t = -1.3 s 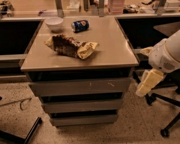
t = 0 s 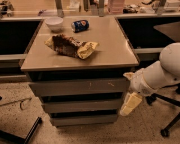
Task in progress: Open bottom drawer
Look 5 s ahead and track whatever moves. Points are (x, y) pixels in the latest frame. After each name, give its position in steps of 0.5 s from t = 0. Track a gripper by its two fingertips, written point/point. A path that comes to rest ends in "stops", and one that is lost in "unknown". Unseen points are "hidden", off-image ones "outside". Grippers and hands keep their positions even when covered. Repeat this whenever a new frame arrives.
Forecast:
robot gripper with yellow fingers: (124, 75)/(122, 114) (121, 78)/(119, 118) (112, 91)/(109, 129) (106, 99)/(102, 136) (103, 106)/(98, 140) (98, 114)/(92, 143) (97, 116)/(91, 143) (97, 117)/(89, 143) (97, 118)/(88, 143) (97, 118)/(87, 143) (94, 118)/(84, 141)

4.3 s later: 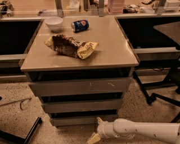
robot gripper with yellow fingers: (98, 118)/(88, 143) (95, 118)/(85, 142) (94, 118)/(83, 142) (94, 117)/(82, 140) (94, 115)/(82, 136) (95, 114)/(81, 134) (94, 112)/(80, 132) (92, 111)/(80, 131) (91, 112)/(79, 131) (90, 113)/(79, 133) (90, 115)/(80, 136)

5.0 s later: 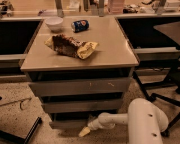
gray drawer: (84, 121) (84, 122) (84, 123) (84, 124) (84, 126) (84, 128) (84, 129) (84, 130) (84, 132) stops
robot gripper with yellow fingers: (90, 115)/(80, 136) (90, 116)/(80, 137) (90, 119)/(80, 140) (89, 121)/(79, 141) (89, 124)/(79, 142) (88, 128)/(79, 143) (87, 133)/(78, 143) (87, 137)/(78, 143) (87, 140)/(77, 143) (89, 139)/(79, 143) (96, 133)/(86, 143)

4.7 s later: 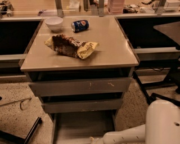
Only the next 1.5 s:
robot gripper with yellow fingers: (90, 138)/(81, 143) (99, 130)/(89, 143) (109, 127)/(96, 143) (116, 126)/(102, 143)

